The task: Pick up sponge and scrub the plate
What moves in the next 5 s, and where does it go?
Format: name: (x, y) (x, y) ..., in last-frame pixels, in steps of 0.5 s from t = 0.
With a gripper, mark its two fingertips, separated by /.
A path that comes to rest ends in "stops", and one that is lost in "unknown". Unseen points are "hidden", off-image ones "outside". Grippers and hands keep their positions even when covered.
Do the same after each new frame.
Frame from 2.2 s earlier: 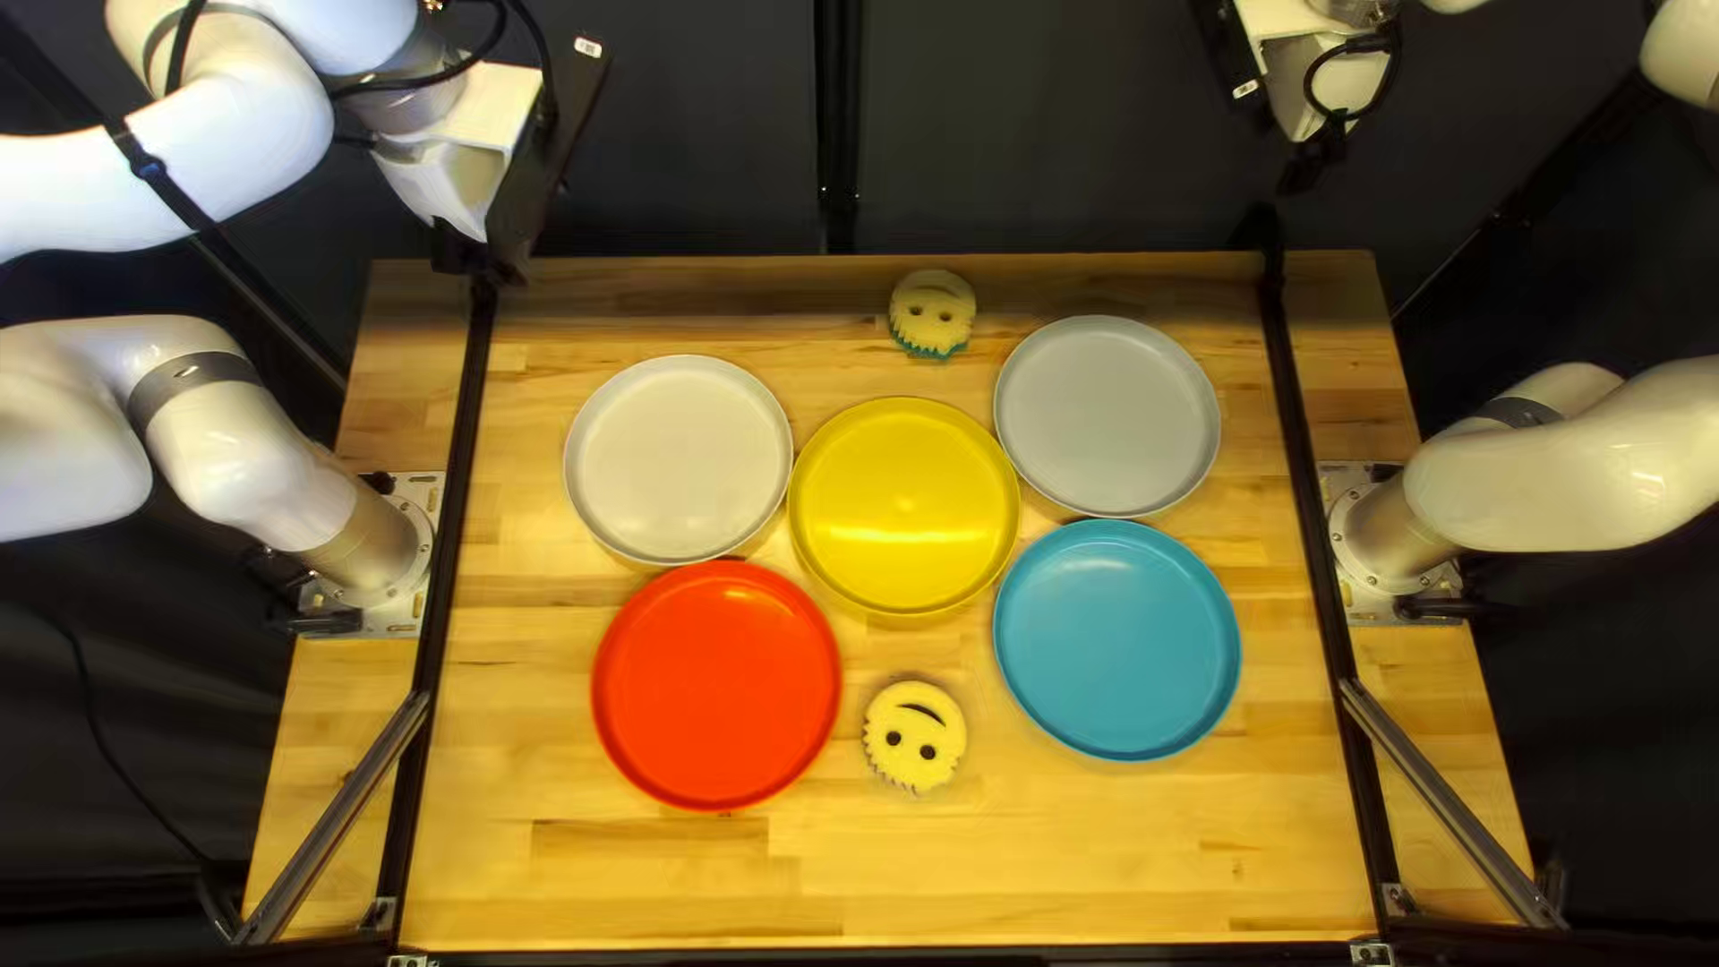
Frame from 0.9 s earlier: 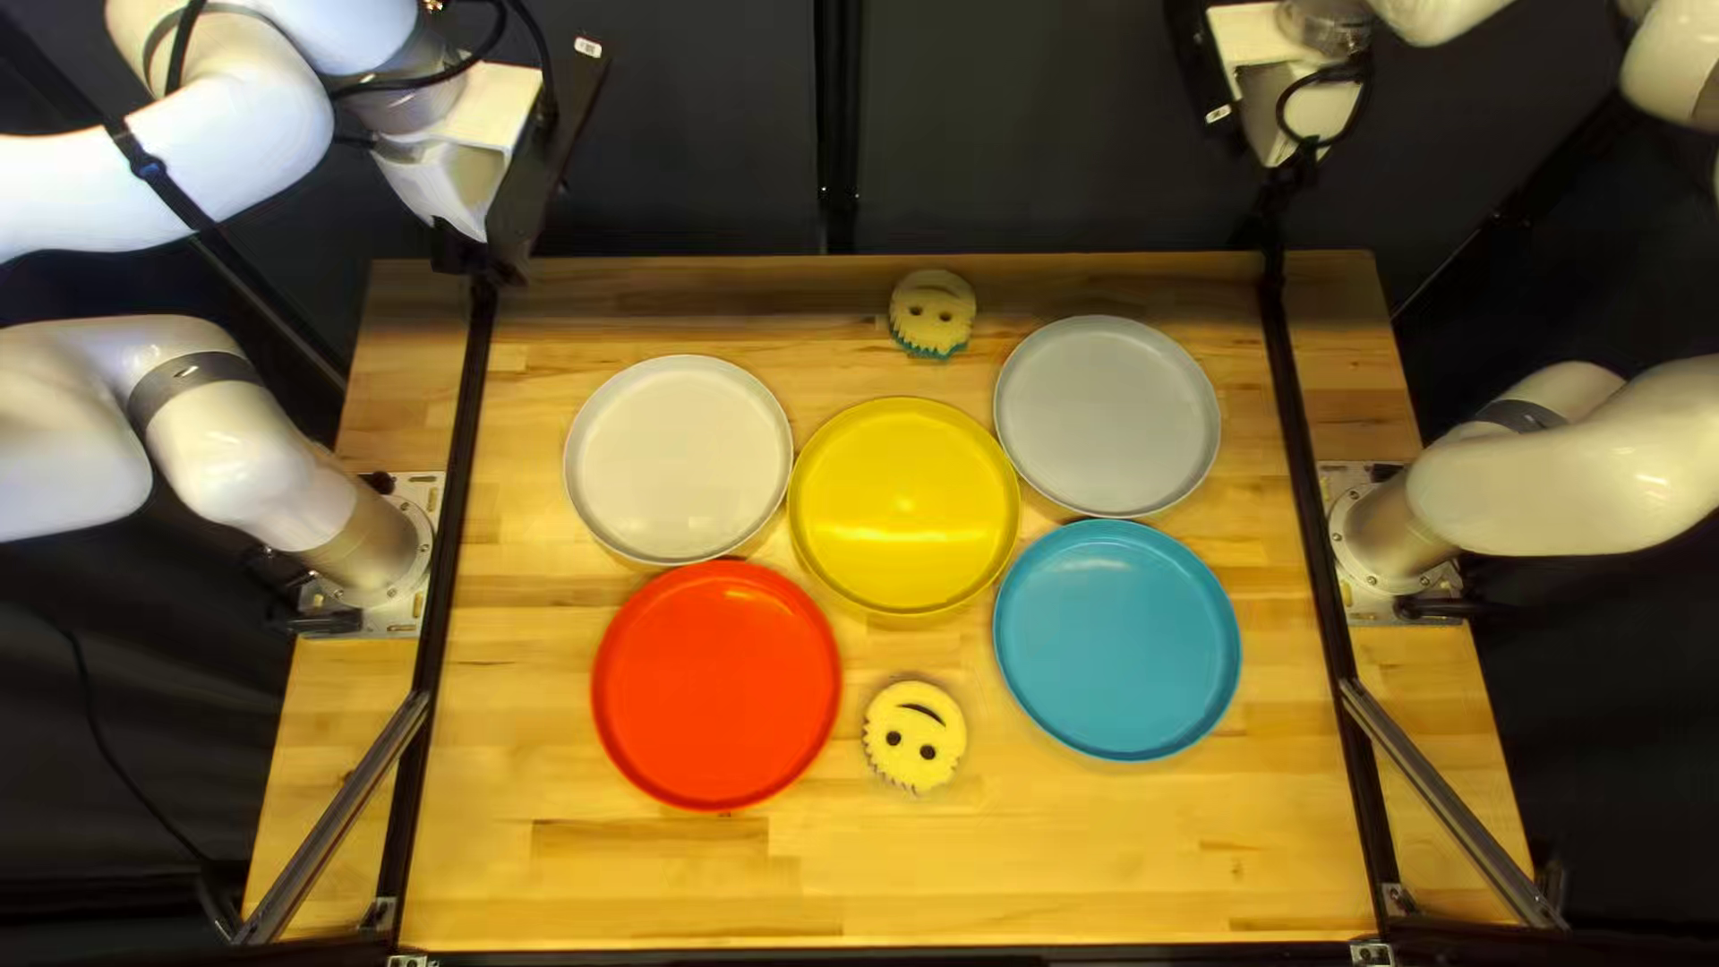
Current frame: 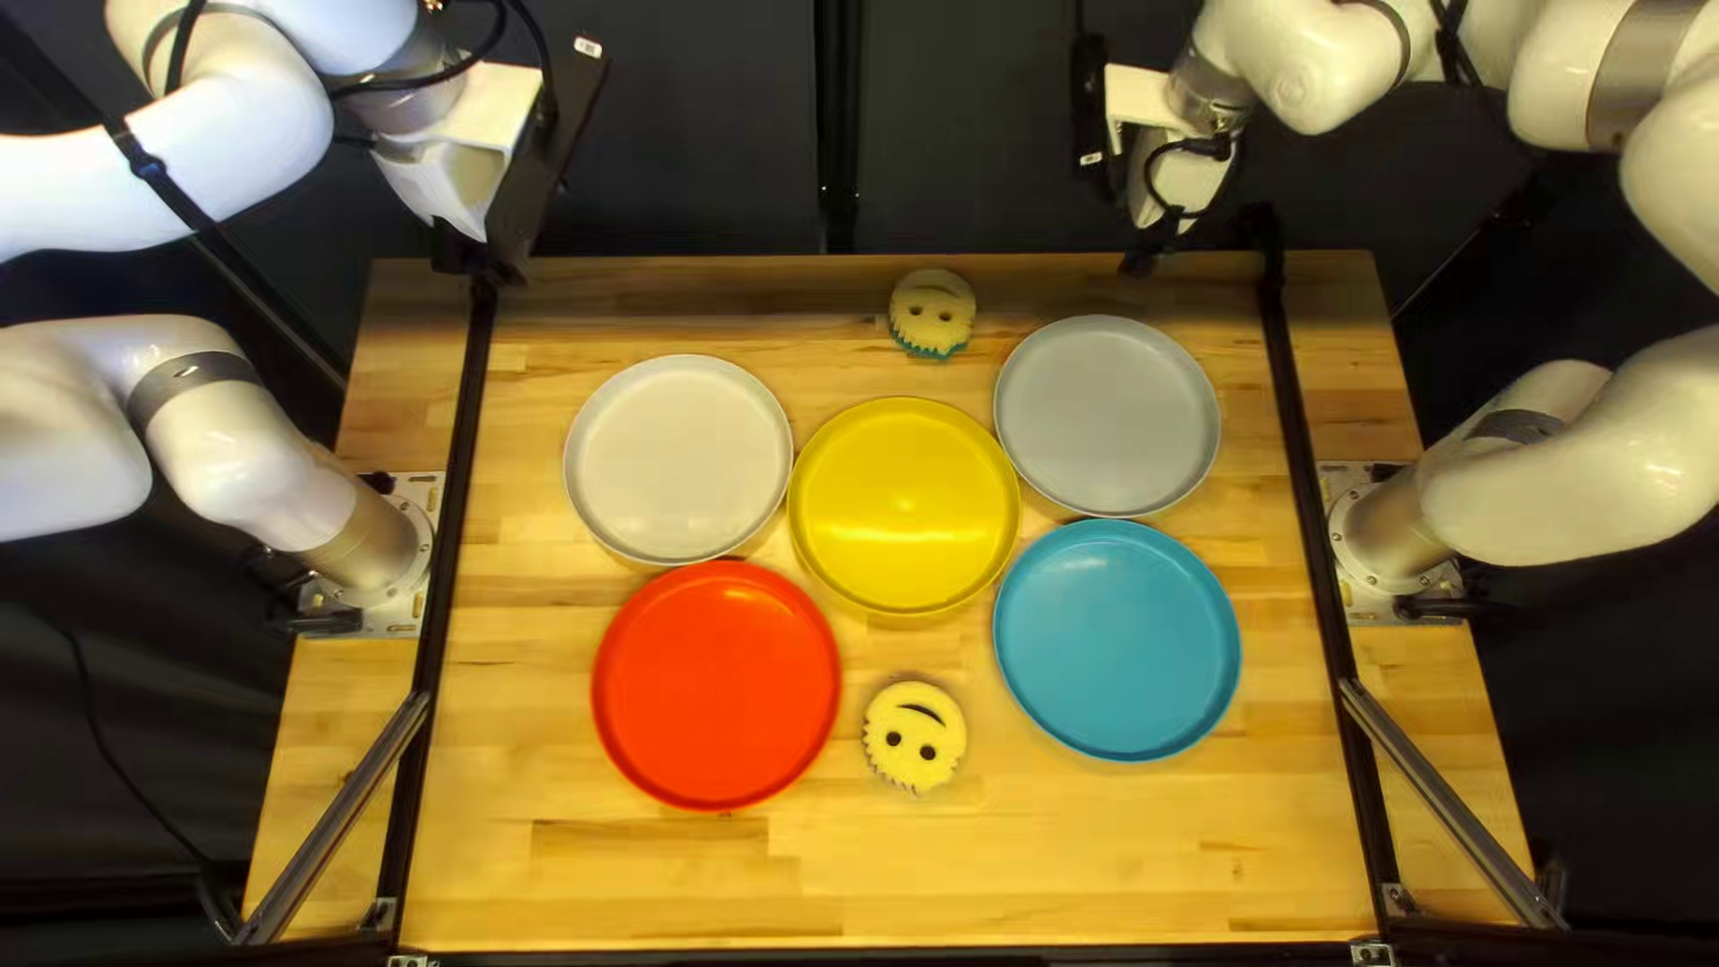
yellow and teal smiley sponge: (932, 314) (932, 314) (932, 314) (932, 314) (932, 314) (932, 314) (932, 313) (933, 312) (988, 305) (1039, 340) (1057, 369)
robot's right gripper: (1138, 271)/(1135, 204) (1078, 292)/(1085, 229) (982, 287)/(997, 232) (969, 306)/(984, 248) (941, 310)/(954, 254) (959, 310)/(970, 254) (961, 315)/(972, 262) (967, 294)/(967, 294) (1004, 269)/(1004, 269) (1059, 305)/(1059, 305) (1066, 313)/(1066, 313)

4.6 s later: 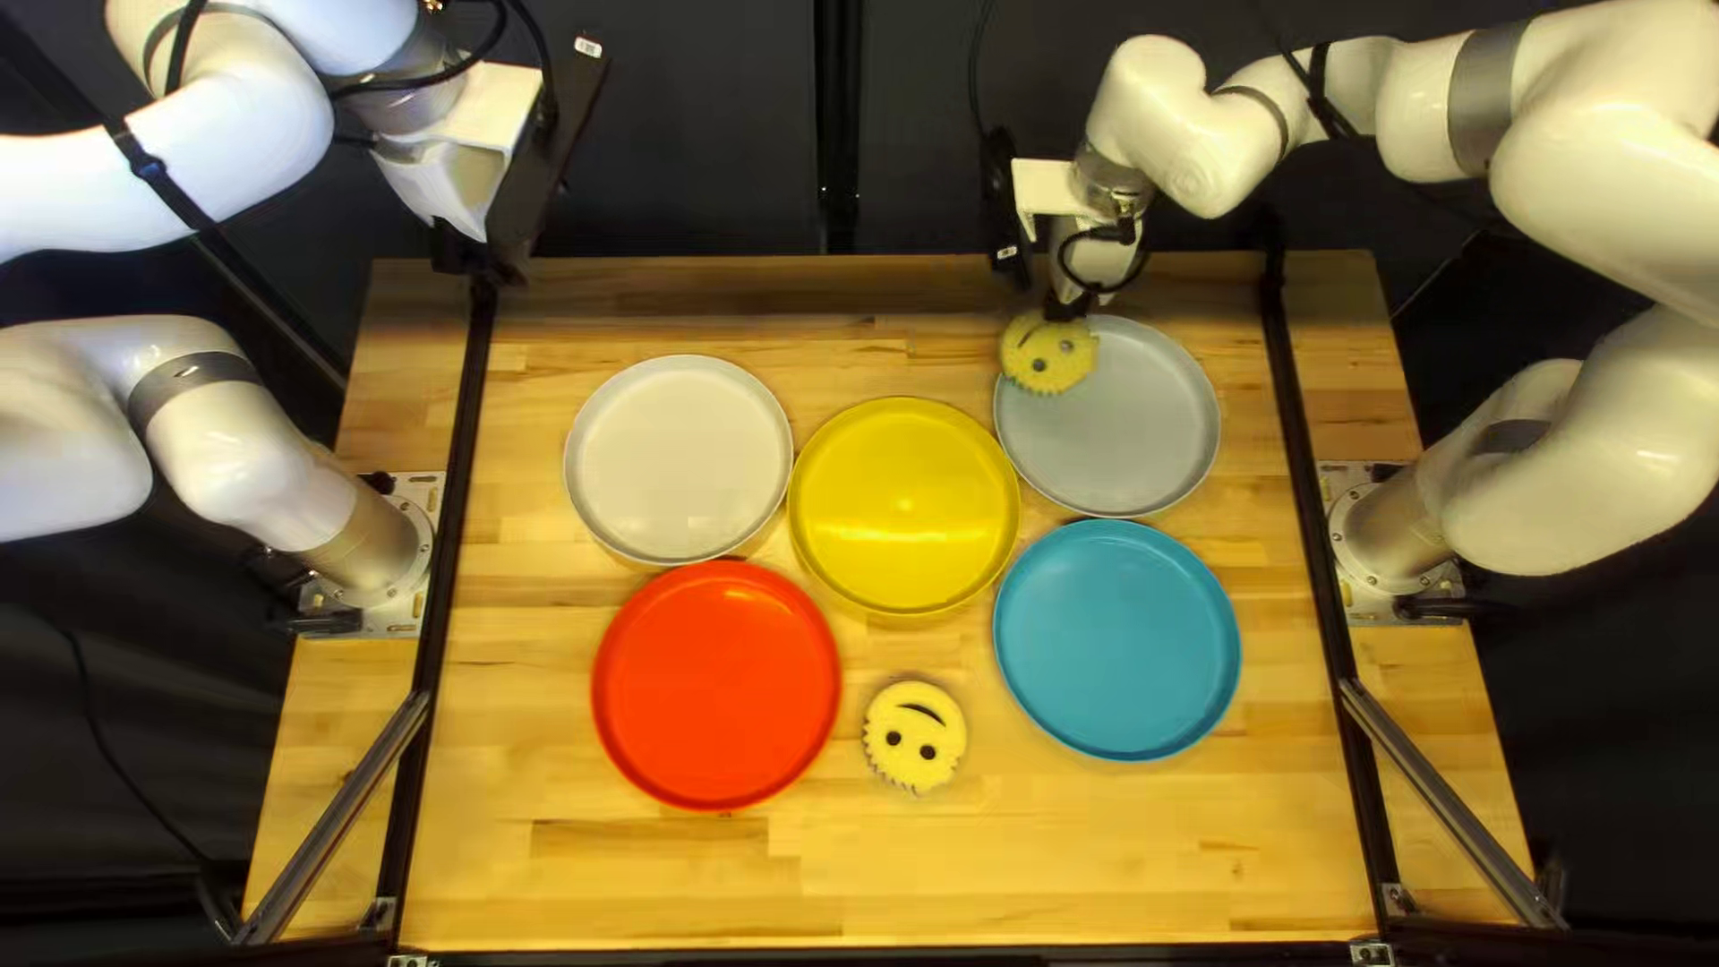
yellow and teal smiley sponge: (1048, 349) (1060, 374) (1072, 398) (1075, 410) (1072, 413) (1101, 420) (1091, 365) (1117, 413) (1120, 390) (1124, 370) (1152, 408)
robot's right gripper: (1063, 312)/(1063, 312) (1065, 315)/(1065, 315) (1084, 366)/(1084, 366) (1083, 342)/(1083, 342) (1081, 363)/(1081, 363) (1110, 380)/(1110, 380) (1100, 328)/(1100, 328) (1128, 375)/(1128, 375) (1147, 369)/(1147, 369) (1132, 333)/(1132, 333) (1161, 371)/(1161, 371)

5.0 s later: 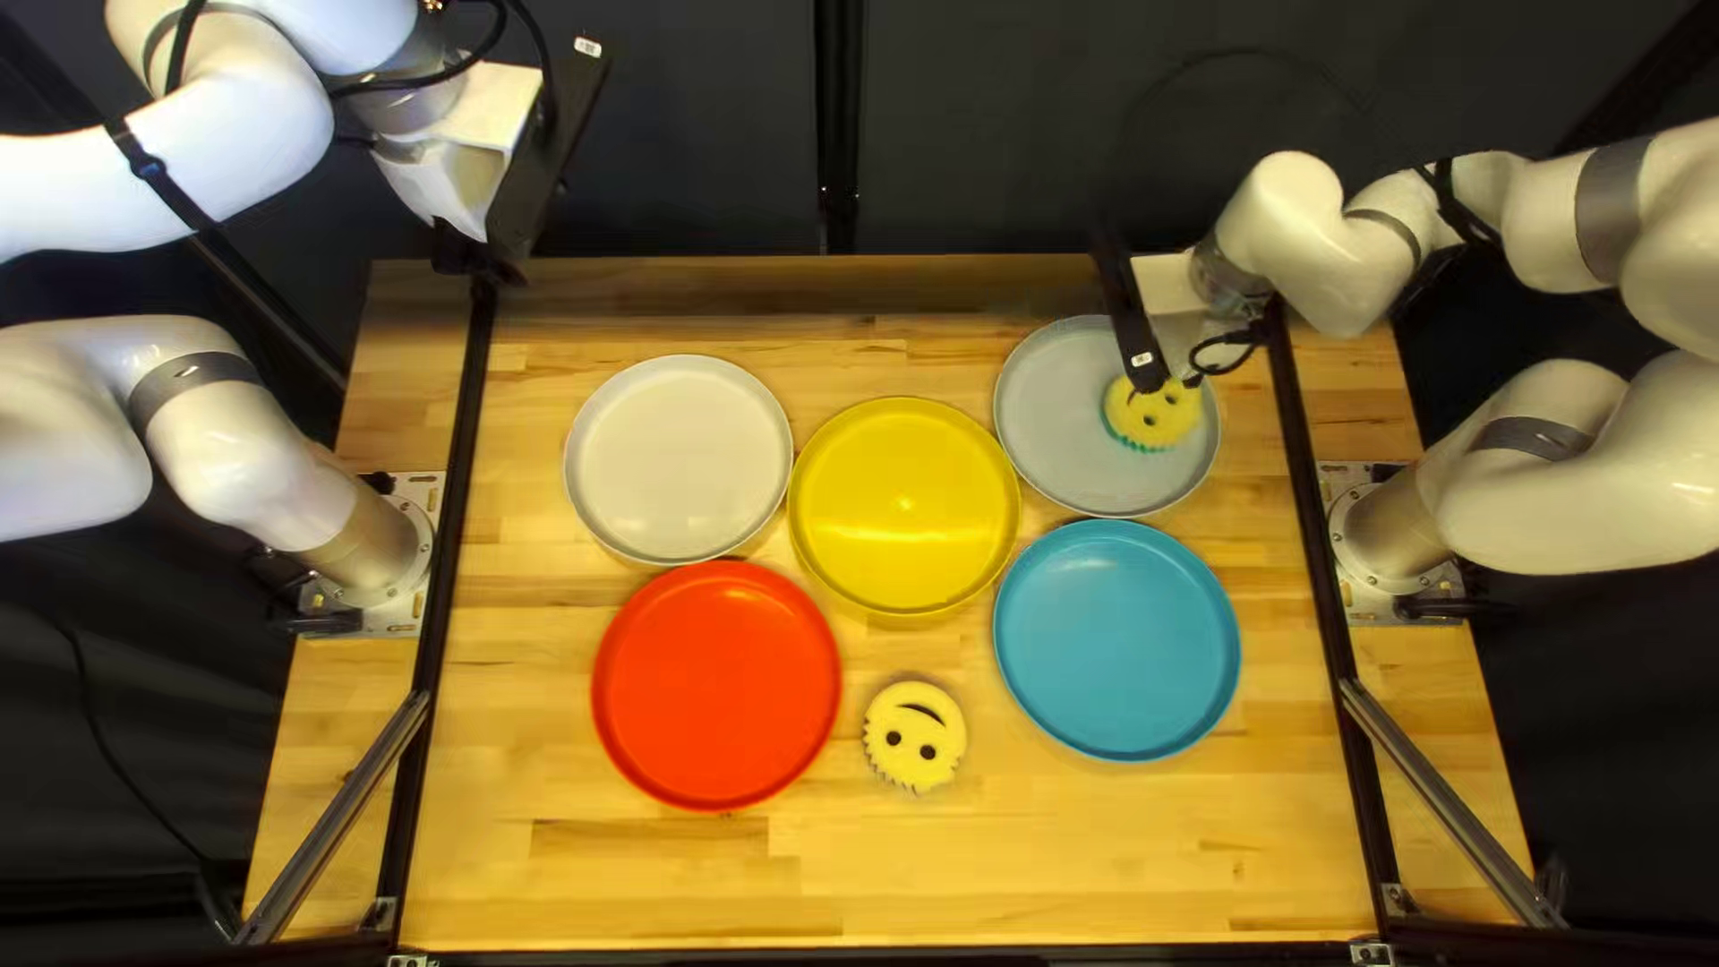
yellow and teal smiley sponge: (1152, 408) (1144, 400) (1150, 406) (1156, 412) (1148, 404) (1115, 382) (1131, 421) (1117, 412) (1077, 392) stops
robot's right gripper: (1160, 370)/(1160, 370) (1152, 362)/(1152, 362) (1140, 337)/(1140, 337) (1167, 380)/(1167, 380) (1154, 368)/(1154, 368) (1112, 334)/(1112, 334) (1144, 391)/(1144, 391) (1125, 379)/(1125, 379) (1082, 354)/(1082, 354) (1108, 412)/(1108, 412) (1093, 370)/(1093, 370)

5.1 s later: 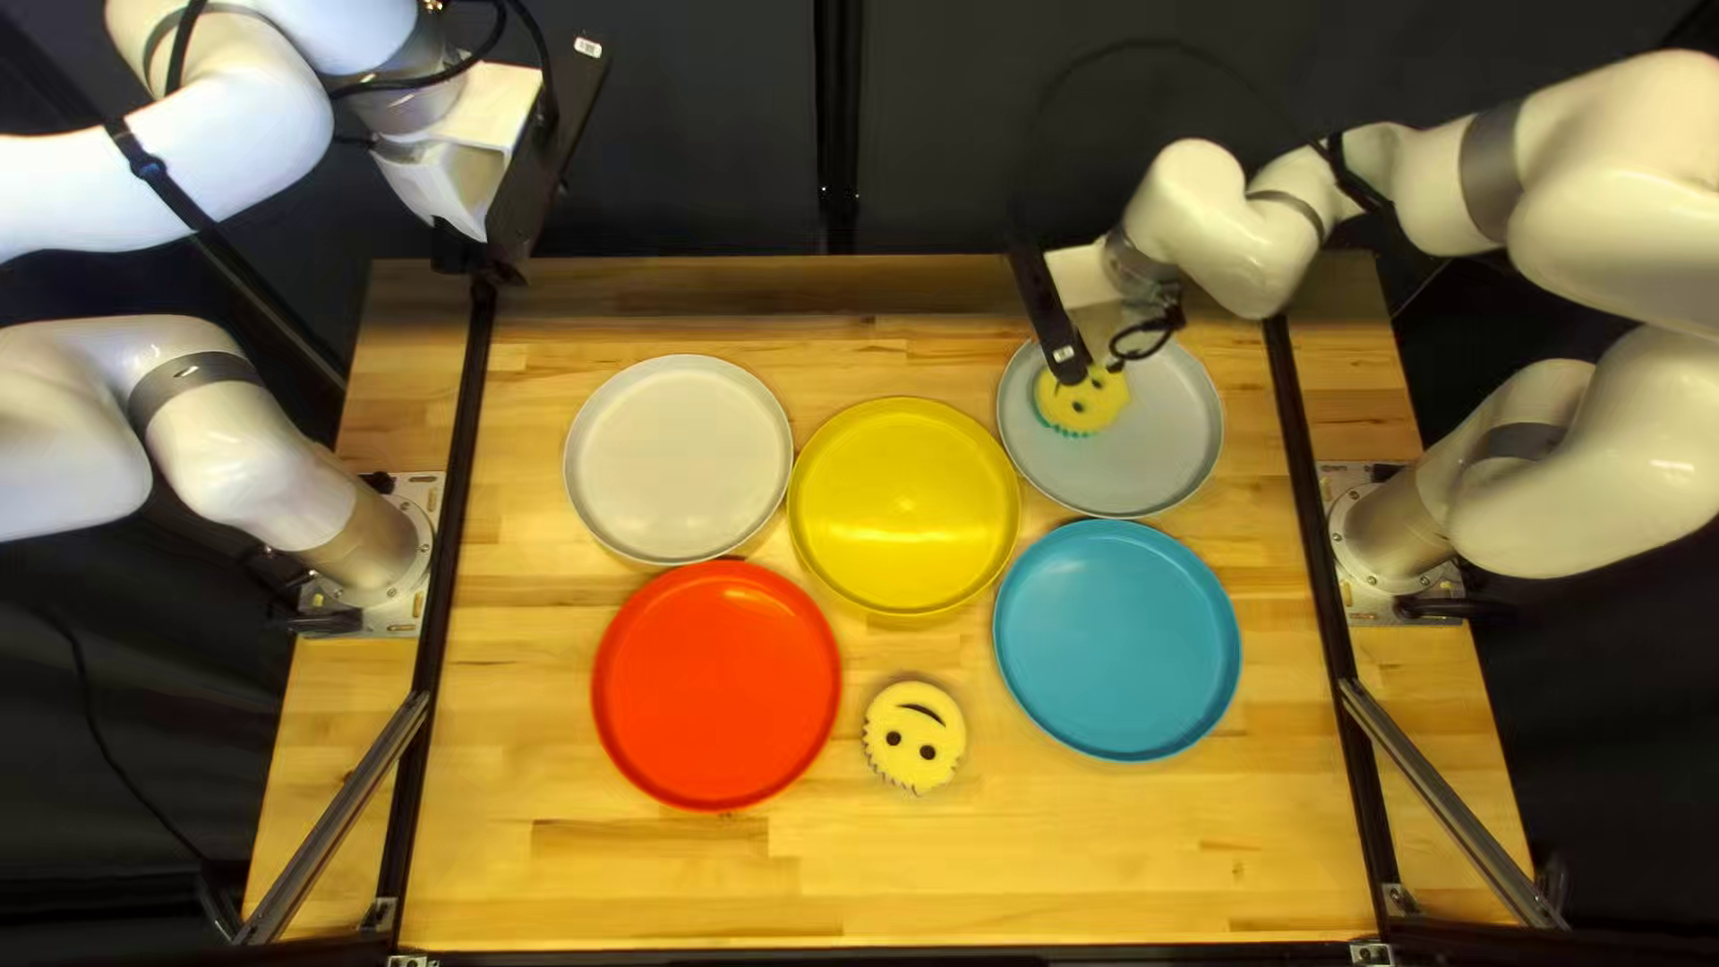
yellow and teal smiley sponge: (1082, 395) (1071, 422) (1068, 408) (1081, 402) (1093, 400) (1100, 386) (1109, 377) (1136, 420) (1134, 387) (1146, 410) (1144, 407)
robot's right gripper: (1085, 357)/(1085, 357) (1071, 368)/(1071, 368) (1071, 381)/(1071, 381) (1086, 344)/(1086, 344) (1106, 411)/(1106, 411) (1115, 374)/(1115, 374) (1112, 337)/(1112, 337) (1138, 383)/(1138, 383) (1136, 352)/(1136, 352) (1143, 358)/(1143, 358) (1156, 382)/(1156, 382)

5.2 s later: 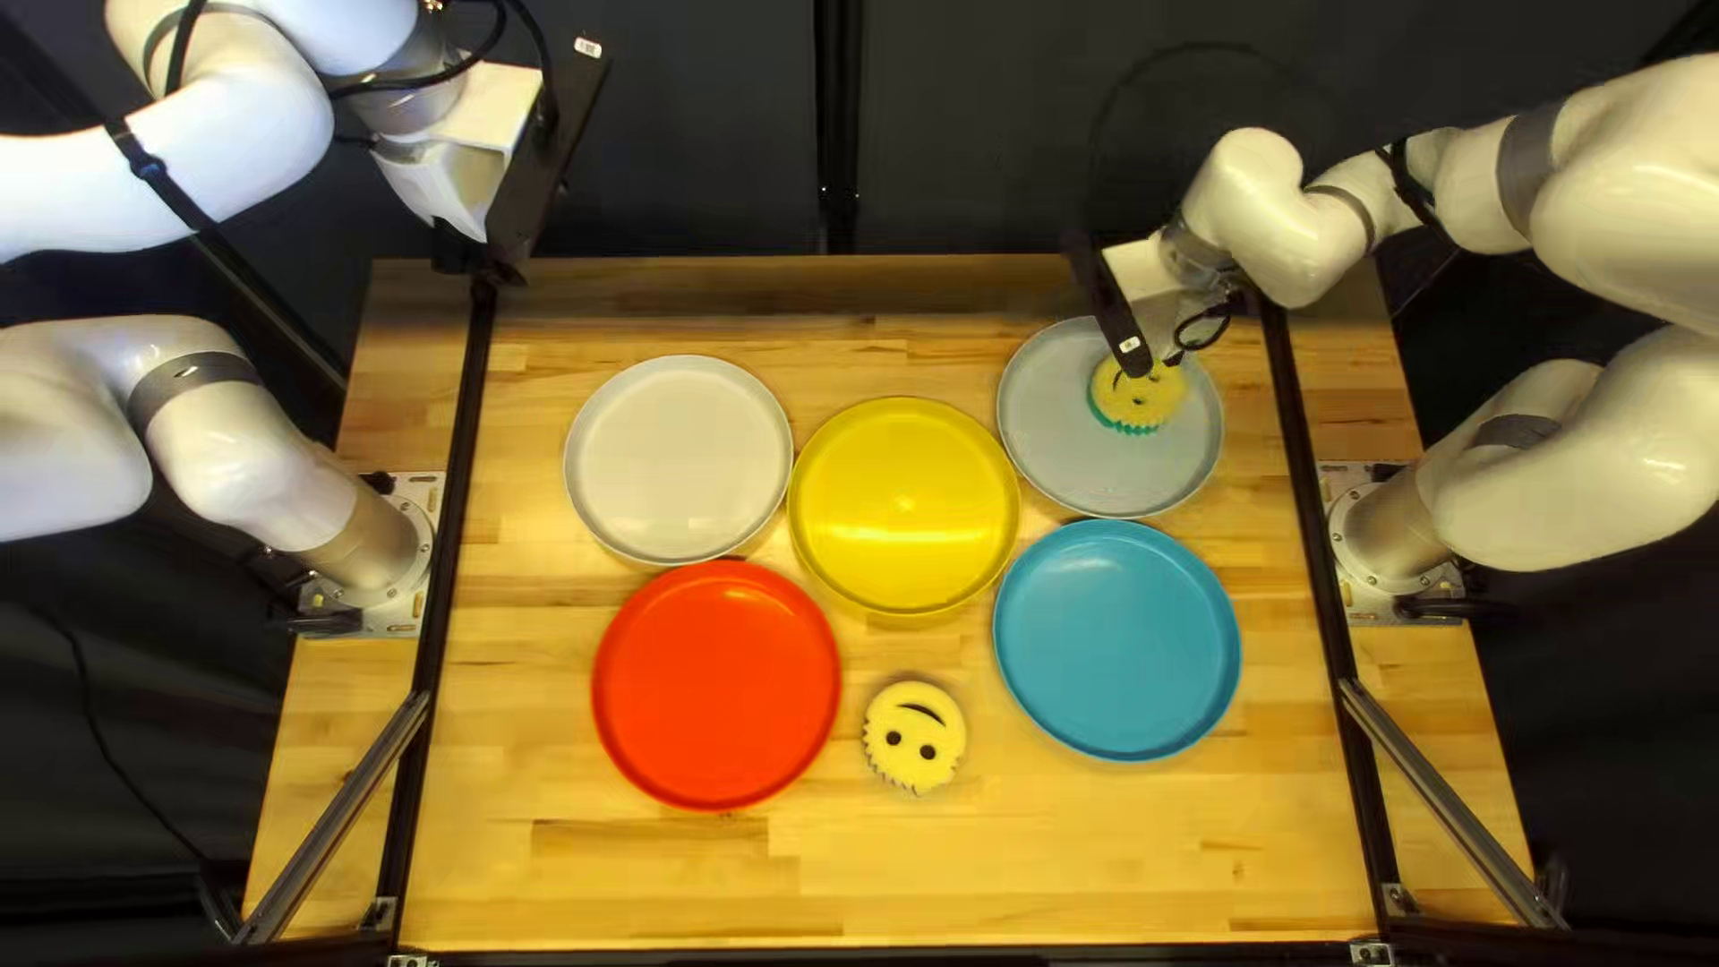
yellow and teal smiley sponge: (1136, 392) (1126, 374) (1099, 379) (1096, 384) (1138, 394) (1093, 410) (1079, 418) (1131, 425) (1115, 428) (1130, 431) (1146, 434)
robot's right gripper: (1137, 354)/(1137, 354) (1127, 338)/(1127, 338) (1096, 343)/(1096, 343) (1096, 348)/(1096, 348) (1143, 358)/(1143, 358) (1091, 371)/(1091, 371) (1076, 379)/(1076, 379) (1138, 387)/(1138, 387) (1098, 385)/(1098, 385) (1075, 401)/(1075, 401) (1140, 399)/(1140, 399)

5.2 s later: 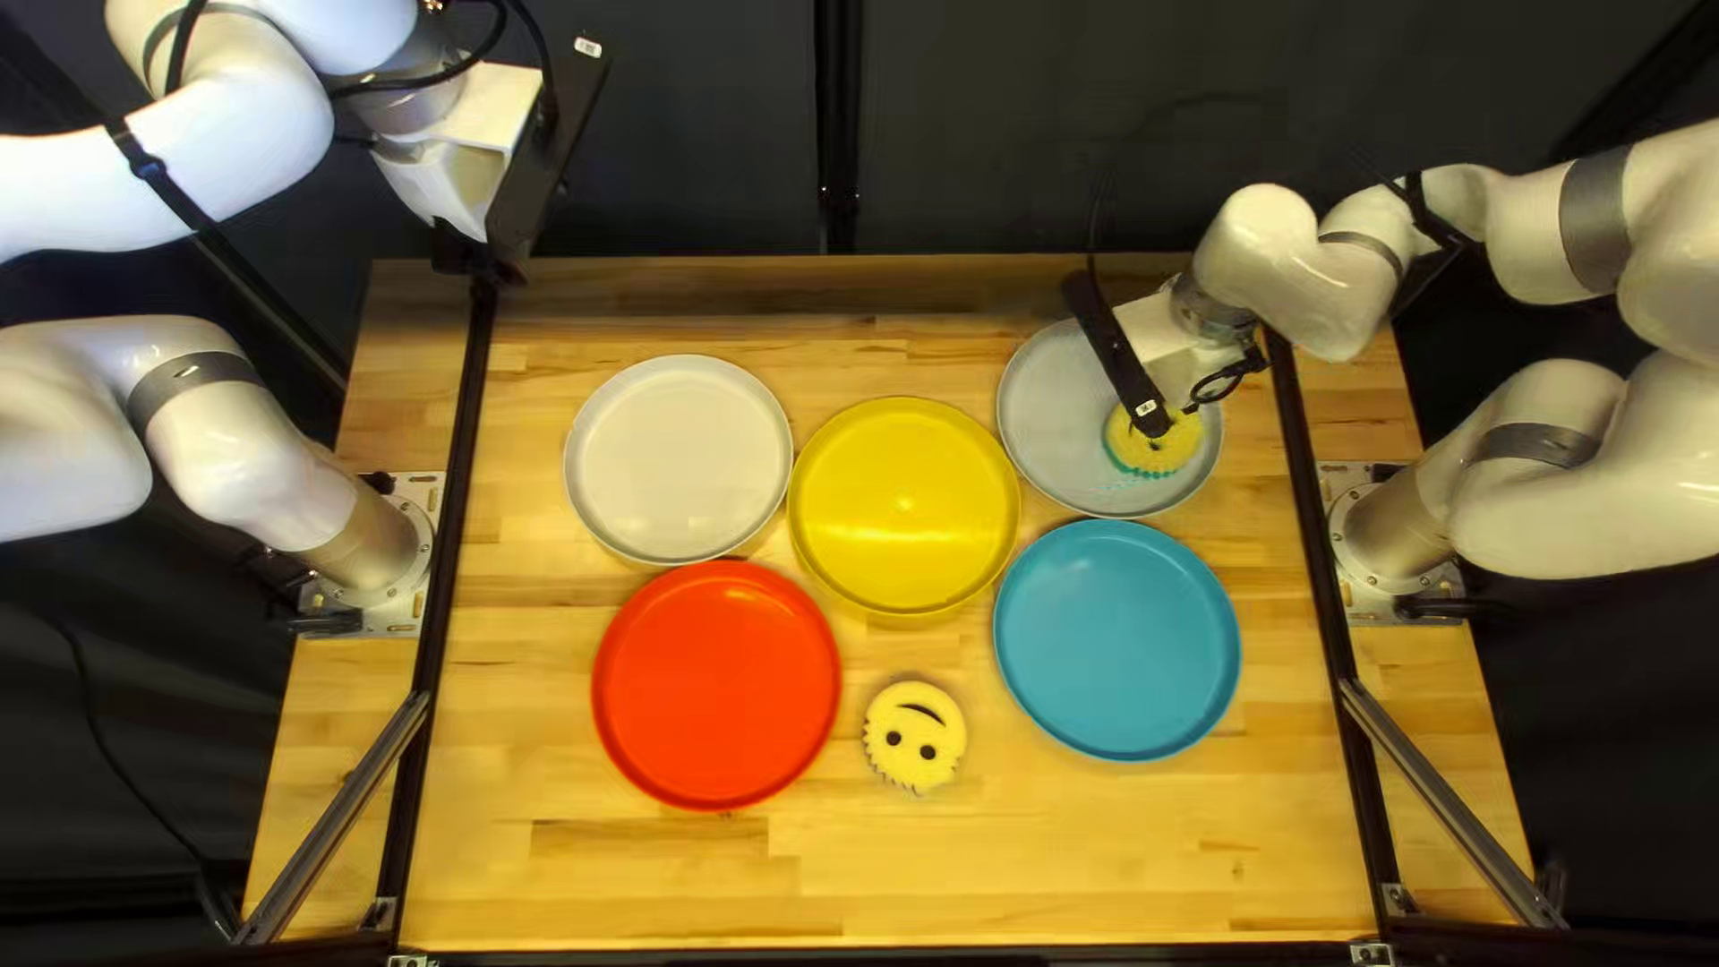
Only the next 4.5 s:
yellow and teal smiley sponge: (1152, 435) (1149, 431) (1145, 426) (1142, 422) (1085, 424) (1113, 424) (1154, 413) stops
robot's right gripper: (1153, 396)/(1153, 396) (1102, 396)/(1102, 396) (1080, 381)/(1080, 381) (1139, 384)/(1139, 384) (1084, 386)/(1084, 386) (1103, 388)/(1103, 388) (1162, 375)/(1162, 375) (1095, 373)/(1095, 373) (1109, 378)/(1109, 378) (1153, 364)/(1153, 364)

